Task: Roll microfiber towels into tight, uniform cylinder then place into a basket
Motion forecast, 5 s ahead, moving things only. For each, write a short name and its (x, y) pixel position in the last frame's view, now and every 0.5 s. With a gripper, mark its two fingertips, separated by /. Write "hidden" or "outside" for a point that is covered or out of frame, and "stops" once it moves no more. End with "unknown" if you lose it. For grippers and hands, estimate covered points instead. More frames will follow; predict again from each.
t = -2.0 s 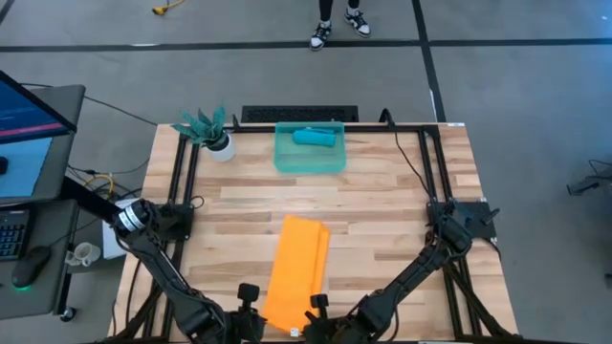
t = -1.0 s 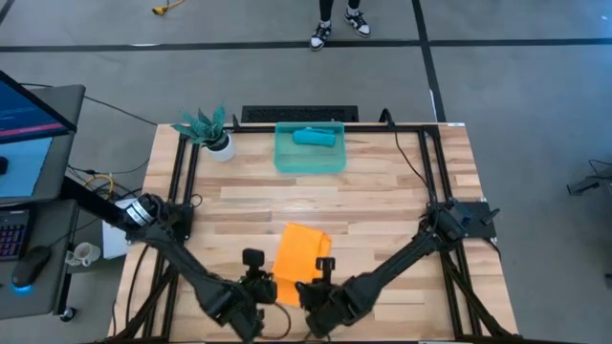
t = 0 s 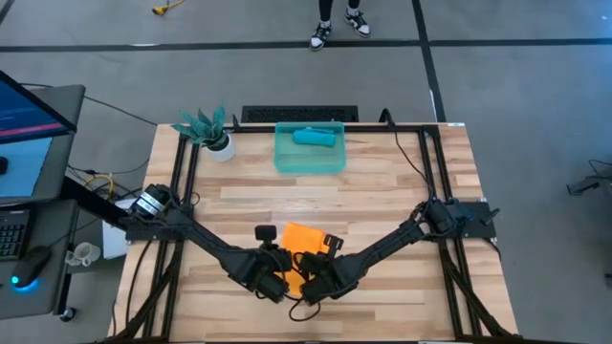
robot's left gripper: (279, 249)/(279, 249) (278, 251)/(278, 251) (271, 249)/(271, 256) (268, 256)/(268, 263) (271, 263)/(271, 270) (284, 272)/(284, 279) (281, 273)/(282, 280) (280, 282)/(281, 290) (276, 279)/(277, 286) (259, 282)/(261, 289) (258, 281)/(261, 288)
robot's right gripper: (315, 260)/(315, 260) (315, 258)/(315, 258) (315, 257)/(316, 256) (314, 263)/(317, 254) (322, 272)/(326, 260) (310, 299)/(313, 288) (308, 297)/(310, 289) (313, 300)/(314, 293) (322, 298)/(323, 291) (336, 308)/(337, 300) (333, 312)/(334, 305)

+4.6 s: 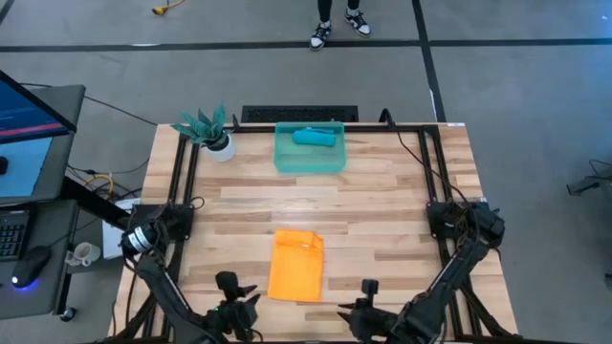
orange microfiber towel: (296, 266) (296, 266) (296, 266) (296, 266) (296, 266) (296, 266) (296, 266) (296, 266) (300, 267) (285, 284) (285, 269)
robot's left gripper: (257, 284)/(259, 291) (260, 280)/(263, 287) (256, 255)/(256, 257) (261, 268)/(261, 268) (260, 286)/(259, 290) (270, 291)/(266, 307) (274, 291)/(271, 306) (276, 283)/(273, 297) (275, 285)/(274, 293) (266, 308)/(265, 309) (261, 292)/(262, 292)
robot's right gripper: (337, 311)/(338, 303) (332, 311)/(333, 303) (324, 297)/(325, 290) (325, 302)/(326, 295) (323, 311)/(324, 304) (318, 310)/(319, 303) (312, 309)/(311, 293) (311, 306)/(311, 291) (312, 302)/(311, 298) (307, 319)/(307, 318) (303, 294)/(303, 294)

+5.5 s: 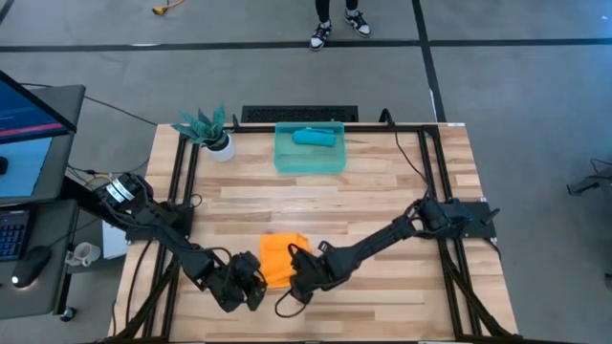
orange microfiber towel: (286, 260) (283, 259) (283, 259) (283, 258) (284, 257) (284, 259) (286, 262) (285, 270) stops
robot's left gripper: (264, 286)/(265, 287) (258, 293)/(259, 296) (263, 289)/(262, 295) (272, 273)/(274, 278) (266, 269)/(268, 274) (265, 272)/(267, 277) (265, 275)/(266, 280) (263, 282)/(264, 287) stops
robot's right gripper: (306, 271)/(306, 271) (306, 269)/(306, 269) (306, 269)/(306, 269) (306, 269)/(306, 269) (303, 271)/(306, 267) (302, 268)/(306, 261) (314, 263)/(316, 255) (305, 298)/(303, 290) (301, 302)/(297, 293) (302, 296)/(298, 283) (301, 290)/(300, 284)

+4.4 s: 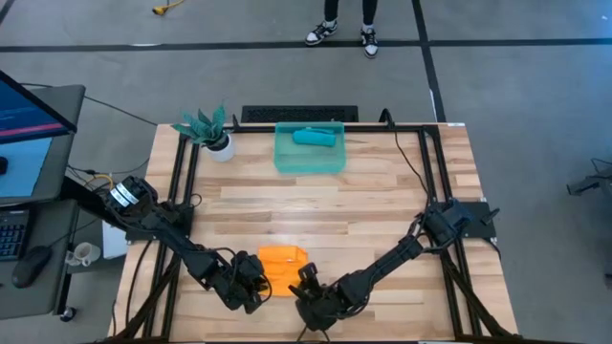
orange microfiber towel: (283, 271) (283, 272) (282, 272) (280, 272) (279, 272) (279, 272) (278, 283) (276, 297) (281, 283) (285, 273) (286, 263)
robot's left gripper: (262, 283)/(263, 288) (262, 284)/(263, 289) (261, 284)/(263, 292) (263, 284)/(264, 295) (258, 289)/(256, 301) (261, 285)/(259, 296) (257, 287)/(257, 289) (248, 309)/(248, 310) (250, 294)/(251, 295) (253, 288)/(253, 288) (254, 276)/(254, 277)
robot's right gripper: (302, 299)/(298, 286) (301, 292)/(300, 283) (301, 288)/(301, 285) (302, 289)/(302, 289) (302, 290)/(302, 289) (303, 290)/(303, 289) (305, 300)/(305, 299) (302, 327)/(302, 326) (304, 307)/(304, 306) (306, 305)/(306, 304) (303, 280)/(303, 280)

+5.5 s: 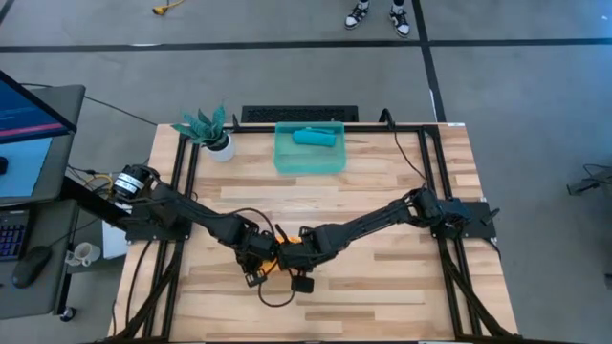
orange microfiber towel: (281, 254) (278, 250) (280, 244) (281, 237) (281, 234) (281, 231) stops
robot's left gripper: (248, 271)/(249, 272) (251, 264)/(251, 264) (254, 256)/(254, 257) (256, 245)/(256, 245) (256, 239)/(256, 239) (255, 236)/(255, 237) (247, 232)/(248, 241) (267, 245)/(267, 254) (266, 226)/(268, 233) (260, 227)/(262, 234) (260, 229)/(262, 236)
robot's right gripper: (299, 266)/(299, 265) (301, 260)/(301, 259) (299, 254)/(299, 254) (292, 238)/(292, 238) (298, 238)/(298, 238) (300, 240)/(300, 240) (299, 239)/(299, 239) (299, 239)/(299, 239) (299, 239)/(300, 239) (296, 242)/(299, 239) (300, 231)/(304, 227)

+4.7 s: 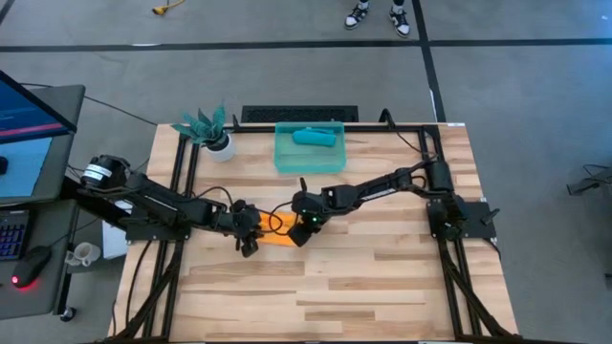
robot's left gripper: (260, 229)/(262, 235) (259, 229)/(262, 236) (260, 229)/(263, 236) (262, 229)/(265, 235) (269, 223)/(270, 230) (279, 221)/(281, 228) (274, 222)/(277, 229) (268, 230)/(270, 237) (254, 231)/(256, 238) (260, 220)/(262, 227) (268, 227)/(271, 234)
robot's right gripper: (295, 239)/(299, 235) (306, 225)/(310, 220) (281, 242)/(283, 236) (287, 228)/(291, 223) (292, 223)/(296, 218) stops

